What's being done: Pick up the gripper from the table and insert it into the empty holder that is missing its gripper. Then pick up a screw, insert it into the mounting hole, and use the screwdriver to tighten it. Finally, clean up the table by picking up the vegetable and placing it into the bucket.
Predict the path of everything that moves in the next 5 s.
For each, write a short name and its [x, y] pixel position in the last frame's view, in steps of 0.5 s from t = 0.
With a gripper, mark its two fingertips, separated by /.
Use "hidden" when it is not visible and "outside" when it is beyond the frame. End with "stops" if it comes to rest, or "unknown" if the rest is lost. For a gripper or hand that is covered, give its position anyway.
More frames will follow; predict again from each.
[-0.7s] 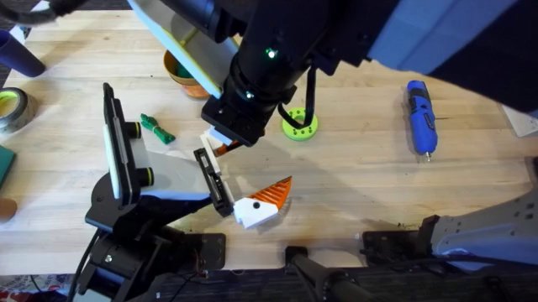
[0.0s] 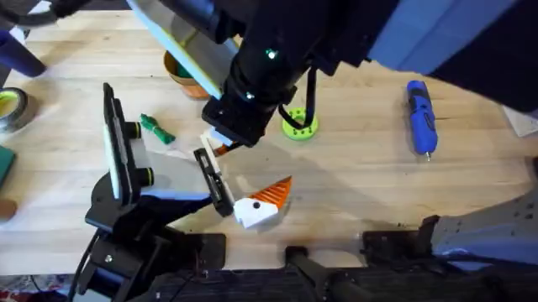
robot's right gripper: [229, 129]/[229, 129] [227, 126]/[227, 126] [222, 123]/[222, 123] [219, 130]/[219, 130] [220, 129]/[220, 129] [221, 132]/[221, 132] [220, 133]/[220, 133] [215, 131]/[215, 131] [214, 124]/[214, 124] [249, 91]/[249, 91] [259, 97]/[270, 81]

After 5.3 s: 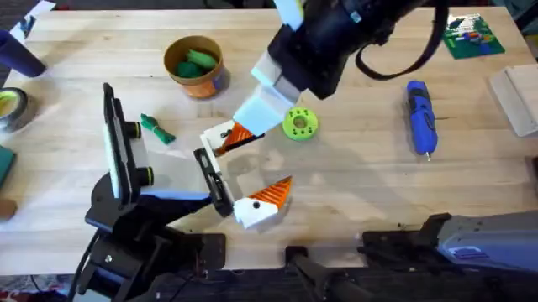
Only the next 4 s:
robot's right gripper: [245, 117]/[275, 72] [228, 146]/[252, 105] [217, 154]/[233, 124] [218, 147]/[229, 127] [222, 146]/[231, 130] [224, 140]/[227, 134] [223, 133]/[223, 133] [221, 132]/[221, 132] [218, 129]/[218, 129]

